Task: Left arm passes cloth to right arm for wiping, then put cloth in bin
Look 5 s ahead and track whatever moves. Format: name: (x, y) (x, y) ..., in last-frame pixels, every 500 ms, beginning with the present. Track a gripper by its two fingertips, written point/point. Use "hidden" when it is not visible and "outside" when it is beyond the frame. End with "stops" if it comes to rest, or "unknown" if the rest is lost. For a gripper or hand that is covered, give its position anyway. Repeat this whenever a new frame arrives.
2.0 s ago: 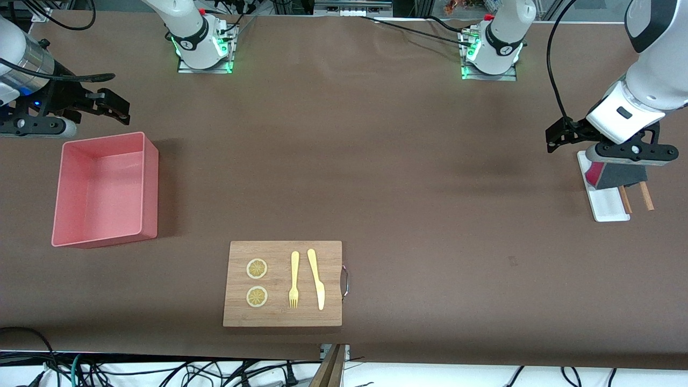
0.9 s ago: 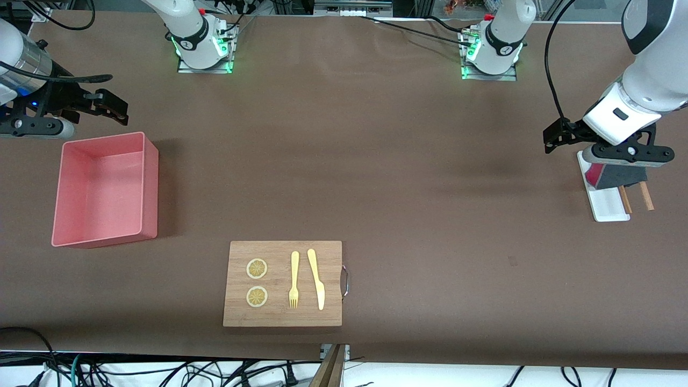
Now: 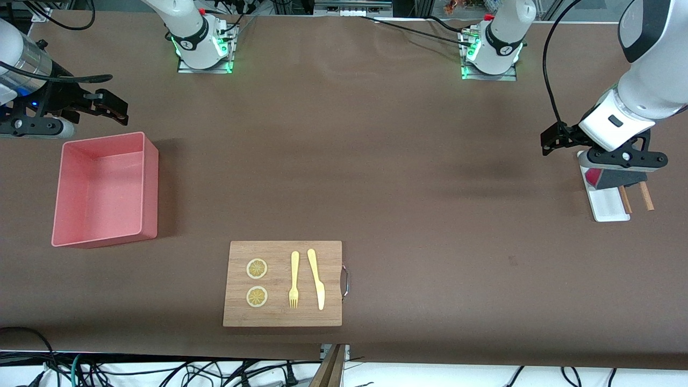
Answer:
robot's left gripper: (544, 152)/(586, 155) (546, 139)/(586, 145) (577, 156)/(619, 166) (581, 163)/(616, 177) (593, 161)/(617, 172) (597, 162)/(608, 168) (606, 163)/(618, 169) (604, 162)/(617, 170) stops

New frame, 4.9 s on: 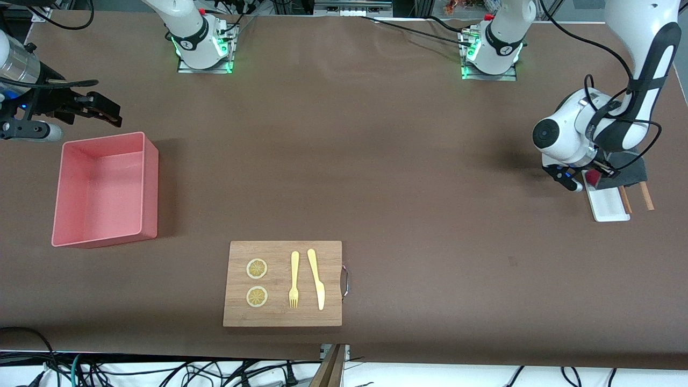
grey and pink cloth: (617, 169) (617, 169) (617, 169) (617, 169) (617, 171) (613, 169) (561, 172) (499, 174) (433, 168) (394, 177) (367, 187)
robot's left gripper: (601, 162)/(616, 172) (598, 161)/(614, 171) (604, 164)/(619, 174) (612, 169)/(612, 169) (616, 171)/(617, 172) (614, 166)/(615, 166) (582, 157)/(583, 157) (523, 148)/(524, 148) (438, 138)/(439, 138) (396, 156)/(397, 156) (373, 172)/(374, 171)
robot's right gripper: (74, 120)/(118, 123) (77, 120)/(119, 122) (75, 118)/(115, 121) (80, 119)/(124, 121) (79, 114)/(123, 116) (78, 111)/(122, 113) (77, 118)/(121, 120) (74, 119)/(118, 122) (72, 119)/(116, 122) (56, 119)/(99, 125) (66, 117)/(108, 122)

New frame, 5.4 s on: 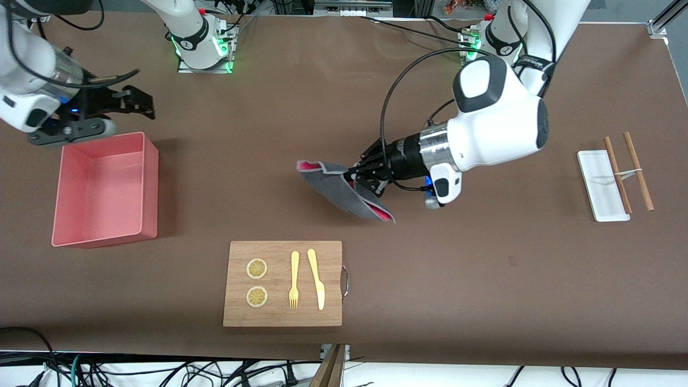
grey and pink cloth: (344, 190) (334, 189) (325, 187) (325, 187) (326, 188) (327, 189) (327, 191) (317, 186) (294, 180) (253, 178) (208, 181)
robot's left gripper: (343, 176)/(343, 175) (321, 174)/(321, 173) (318, 174)/(318, 173) (318, 174)/(319, 173) (319, 175)/(319, 174) (319, 175)/(319, 174) (319, 176)/(319, 175) (319, 176)/(319, 175) (321, 185)/(322, 170) (347, 200)/(352, 163) (377, 190)/(394, 162)
robot's right gripper: (110, 122)/(150, 115) (169, 117)/(204, 90) (218, 167)/(244, 130) (260, 181)/(281, 143) (290, 183)/(311, 146) (303, 200)/(324, 167) (311, 200)/(322, 182) (307, 193)/(308, 192) (285, 182)/(286, 180) (238, 181)/(239, 179) (187, 183)/(189, 181)

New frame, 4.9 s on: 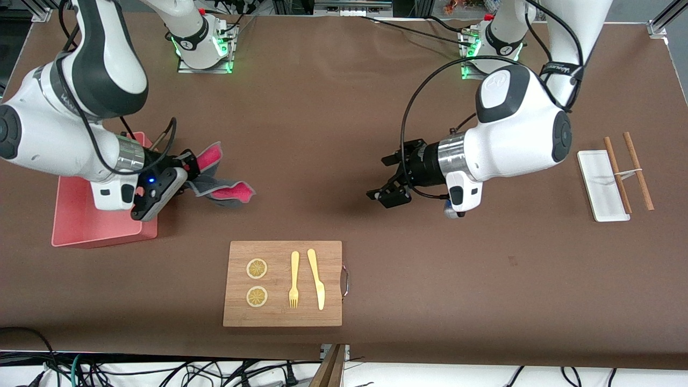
grey and pink cloth: (215, 180) (191, 184) (201, 185) (212, 187) (221, 188) (229, 188) (237, 189) (200, 189) (171, 193) (141, 186) (132, 190)
robot's left gripper: (368, 194)/(381, 163) (396, 181)/(421, 161) (428, 169)/(462, 160) (458, 154)/(498, 154) (517, 162)/(559, 167) (544, 143)/(586, 147) stops
robot's right gripper: (201, 184)/(202, 182) (181, 182)/(183, 182) (186, 184)/(188, 184) (205, 183)/(207, 183) (247, 179)/(248, 180) (289, 172)/(291, 173) (244, 181)/(246, 181) (184, 186)/(185, 186) (161, 184)/(162, 184) (129, 174)/(131, 174) (87, 165)/(89, 165)

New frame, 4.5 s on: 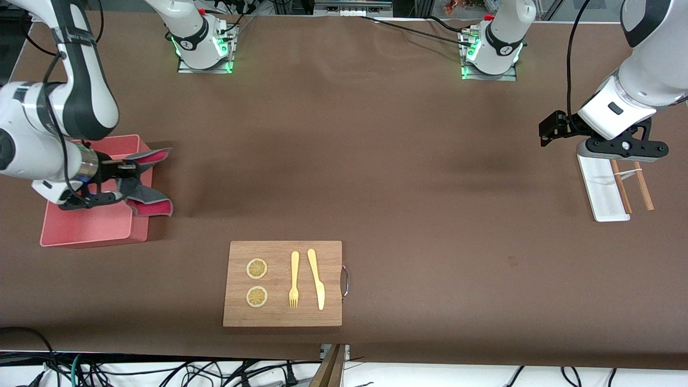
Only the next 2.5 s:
grey and pink cloth: (142, 186) (132, 190) (123, 194) stops
robot's right gripper: (131, 175)/(133, 174) (88, 165)/(89, 165) (71, 166)/(94, 163) (50, 138)/(89, 134) (48, 105)/(89, 103) (59, 106)/(101, 104)

